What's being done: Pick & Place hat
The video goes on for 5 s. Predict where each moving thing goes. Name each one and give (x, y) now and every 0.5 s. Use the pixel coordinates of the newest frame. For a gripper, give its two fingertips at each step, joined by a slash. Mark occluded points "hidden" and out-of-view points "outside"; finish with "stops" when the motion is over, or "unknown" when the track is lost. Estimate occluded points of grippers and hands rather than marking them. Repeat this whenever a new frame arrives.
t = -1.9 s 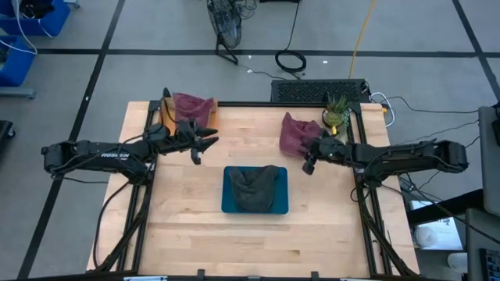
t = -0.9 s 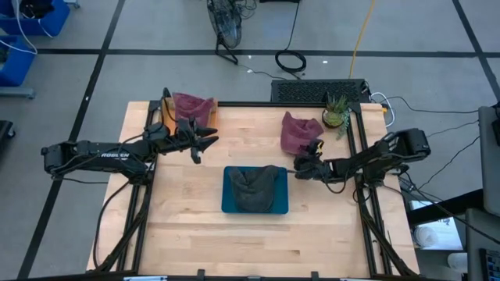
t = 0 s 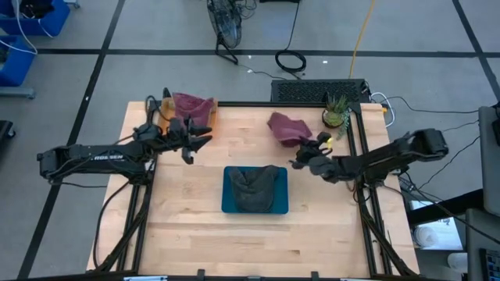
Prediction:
maroon cap: (289, 130) (252, 122) (215, 115) (201, 107) (192, 100) (191, 110) (187, 115) stops
robot's left gripper: (213, 130)/(213, 137) (199, 128)/(199, 136) (189, 134)/(188, 142) (186, 135)/(184, 143) (189, 134)/(188, 142) (189, 131)/(189, 139) (192, 130)/(194, 137) (191, 126)/(195, 132) (186, 122)/(192, 126) (197, 127)/(201, 132) (194, 131)/(199, 134)
robot's right gripper: (297, 136)/(298, 136) (272, 128)/(273, 127) (234, 117)/(234, 117) (214, 114)/(214, 114) (212, 101)/(212, 100) (208, 112)/(208, 112) (204, 119)/(204, 118) (202, 122)/(203, 119) (202, 127)/(204, 122) (213, 131)/(215, 126) (249, 134)/(250, 132)

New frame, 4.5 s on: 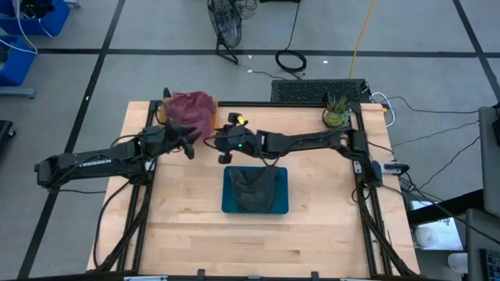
maroon cap: (189, 116) (189, 114) (189, 112) (188, 111) (192, 111) (196, 111) (199, 112) (200, 113) (200, 113) (200, 113) (194, 112)
robot's left gripper: (197, 127)/(201, 132) (194, 131)/(199, 134) (184, 123)/(190, 125) (191, 116)/(196, 118) (187, 117)/(193, 119) (188, 120)/(194, 122) (198, 122)/(203, 125) (200, 120)/(205, 123) (223, 127)/(226, 132) (231, 127)/(235, 133) (217, 123)/(221, 128)
robot's right gripper: (213, 131)/(215, 126) (249, 134)/(250, 132) (274, 137)/(275, 136) (278, 132)/(279, 130) (278, 134)/(278, 133) (278, 135)/(278, 134) (278, 136)/(278, 135) (279, 134)/(279, 133) (279, 133)/(280, 133) (278, 136)/(279, 135) (278, 138)/(279, 137)

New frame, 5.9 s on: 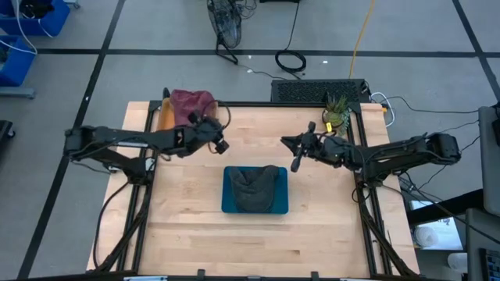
robot's left gripper: (219, 119)/(224, 125) (223, 135)/(226, 142) (207, 145)/(207, 152) (200, 159)/(200, 160) (199, 165)/(199, 165) (198, 164)/(198, 164) (195, 163)/(195, 164) (199, 167)/(199, 167) stops
robot's right gripper: (280, 137)/(281, 136) (286, 145)/(286, 144) (302, 147)/(302, 146) (312, 151)/(312, 150) (314, 154)/(314, 153) (313, 159)/(313, 158) (315, 164)/(315, 164) (312, 167)/(312, 167) stops

